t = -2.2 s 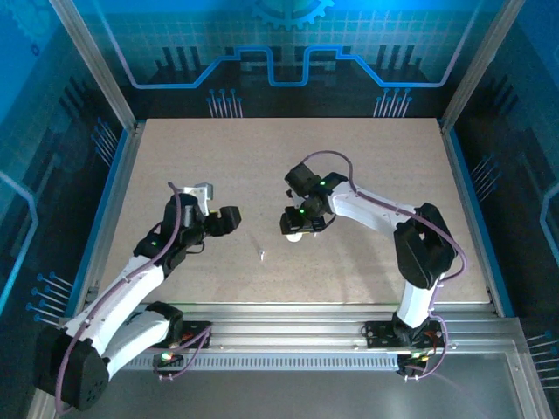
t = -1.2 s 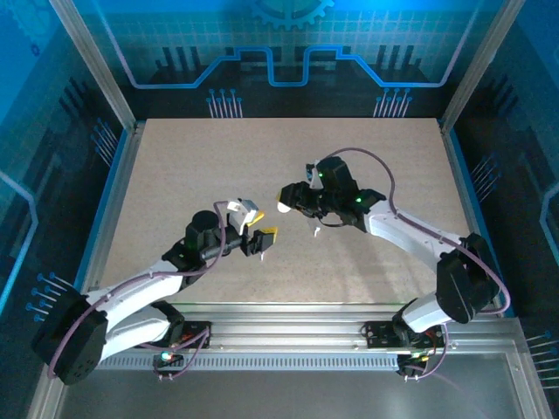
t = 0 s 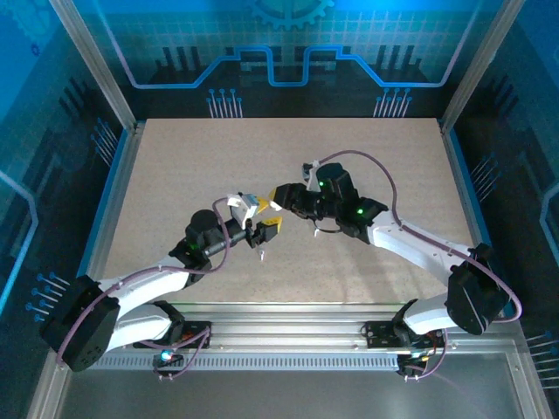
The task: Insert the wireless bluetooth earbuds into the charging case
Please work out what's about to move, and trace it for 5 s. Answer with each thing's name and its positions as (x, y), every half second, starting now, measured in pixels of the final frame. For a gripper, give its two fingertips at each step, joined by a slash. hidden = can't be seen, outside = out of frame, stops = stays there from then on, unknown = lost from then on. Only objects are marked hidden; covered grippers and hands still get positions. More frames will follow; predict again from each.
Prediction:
white charging case: (278, 203) (278, 205) (278, 206) (279, 208) (281, 209) (284, 210) (284, 211) (285, 211) (293, 212) (295, 226) (290, 231)
robot's left gripper: (269, 203)/(281, 217) (270, 200)/(279, 211) (271, 201)/(276, 207) (274, 206)/(278, 211) (281, 207)/(284, 213) (280, 208)/(282, 214) (280, 208)/(283, 215) (280, 209)/(283, 216) (273, 206)/(281, 228) (278, 218)/(284, 238) (283, 223)/(288, 243)
robot's right gripper: (273, 197)/(281, 201) (271, 199)/(280, 203) (270, 200)/(279, 205) (283, 193)/(296, 192) (307, 212)/(312, 197) (296, 213)/(294, 197) (291, 216)/(288, 205) (290, 214)/(288, 207) (296, 211)/(296, 208) (301, 224)/(300, 220) (295, 233)/(294, 230)

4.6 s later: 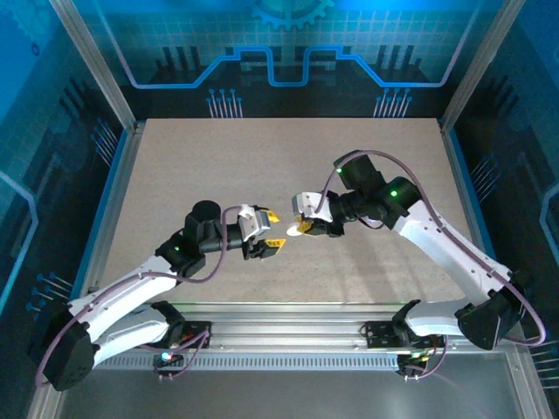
white charging case: (295, 229) (289, 232) (288, 232) (287, 230) (286, 228) (288, 227) (288, 226) (287, 226) (286, 224) (258, 201) (237, 193)
robot's left gripper: (279, 220)/(285, 240) (285, 226)/(288, 242) (287, 229)/(289, 240) (287, 230)/(289, 237) (286, 228)/(288, 235) (287, 230)/(288, 237) (286, 228)/(288, 235) (286, 228)/(288, 234) (285, 226)/(287, 232) (258, 201)/(262, 205) (235, 197)/(240, 200)
robot's right gripper: (300, 227)/(299, 224) (294, 233)/(293, 230) (292, 232)/(291, 229) (292, 233)/(290, 224) (293, 221)/(293, 209) (295, 208)/(297, 195) (298, 218)/(301, 200) (294, 221)/(296, 204) (295, 219)/(297, 202) (304, 207)/(314, 192) (297, 227)/(311, 226)

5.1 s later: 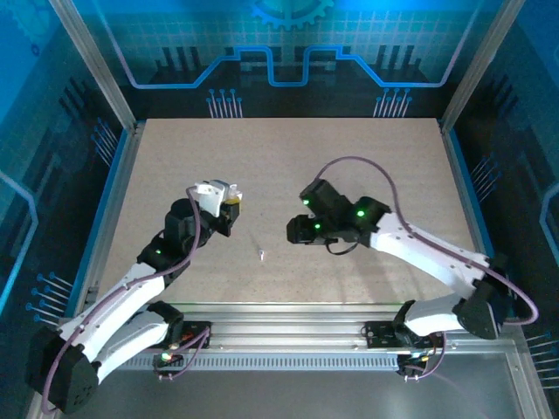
white charging case: (233, 193) (212, 191) (210, 192) (208, 192) (207, 192) (213, 193) (224, 198) (240, 207) (255, 214) (264, 218) (267, 220)
white earbud: (262, 255) (262, 255) (262, 255) (262, 255) (262, 255) (263, 255) (268, 249) (273, 239) hidden hidden hidden
robot's left gripper: (232, 197)/(237, 200) (211, 197)/(216, 198) (208, 197)/(213, 198) (206, 197)/(212, 198) (206, 196)/(211, 197) (211, 197)/(217, 198) (223, 201)/(228, 203) (241, 210)/(245, 212) (254, 217)/(258, 219) (265, 223)/(269, 226) (269, 223)/(272, 227)
robot's right gripper: (292, 234)/(306, 235) (268, 248)/(280, 249) (258, 252)/(267, 252) (259, 253)/(267, 253) (259, 253)/(266, 253) (261, 253)/(266, 253) (268, 247)/(272, 247) (274, 234)/(278, 235) (275, 223)/(279, 224) (275, 214)/(279, 214) (269, 209)/(273, 208)

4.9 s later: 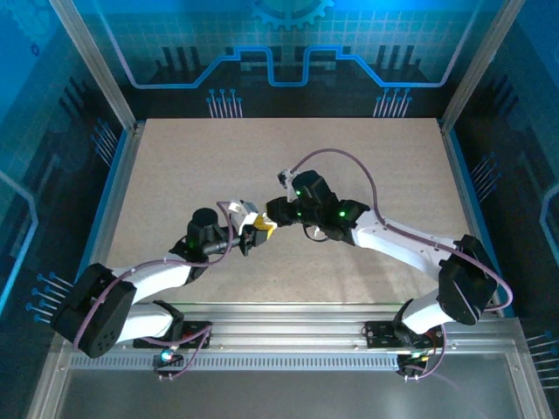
robot's right gripper: (269, 207)/(272, 207) (272, 211)/(276, 210) (270, 208)/(273, 207) (267, 210)/(270, 209) (266, 211)/(269, 210) (262, 215)/(269, 211) (266, 214)/(276, 208) (275, 213)/(284, 209) (270, 213)/(280, 210) stops

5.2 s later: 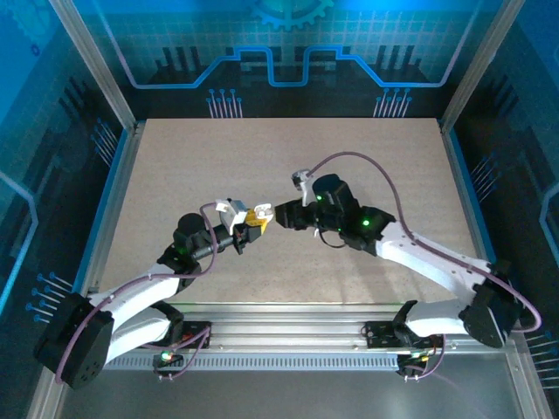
robot's right gripper: (276, 210)/(286, 206) (320, 222)/(332, 224) (321, 226)/(331, 229) (314, 225)/(323, 227) (314, 227)/(323, 228) (316, 228)/(322, 229) stops

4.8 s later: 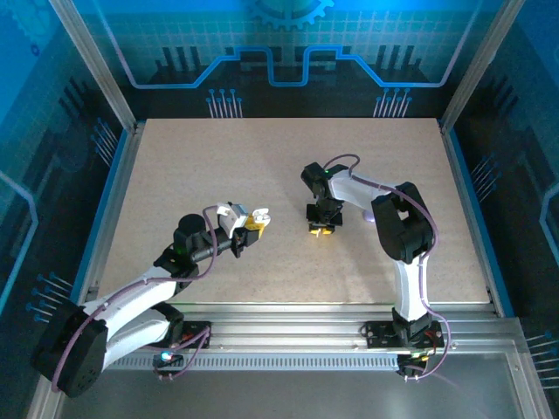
white charging case: (261, 216) (261, 216) (261, 216) (261, 216) (261, 216) (264, 217) (284, 211) (291, 205) (298, 198) (303, 192) (301, 189)
white earbud: (263, 217) (263, 217) (263, 217) (263, 217) (263, 217) (266, 219) (286, 213) (292, 206) (299, 200) (304, 194) (302, 191)
robot's left gripper: (260, 220)/(263, 224) (260, 220)/(263, 224) (260, 220)/(263, 225) (260, 220)/(263, 225) (260, 219)/(263, 224) (262, 221)/(266, 225) (284, 215)/(287, 219) (301, 207)/(305, 211) (303, 201)/(307, 205) (304, 197)/(307, 200) (303, 193)/(306, 196)
robot's right gripper: (316, 232)/(323, 233) (316, 231)/(322, 232) (315, 230)/(321, 230) (316, 228)/(322, 228) (317, 228)/(321, 228) (320, 222)/(325, 223) (324, 205)/(328, 206) (318, 190)/(322, 191) (313, 184)/(317, 186) (310, 182)/(313, 184) (307, 181)/(310, 182)

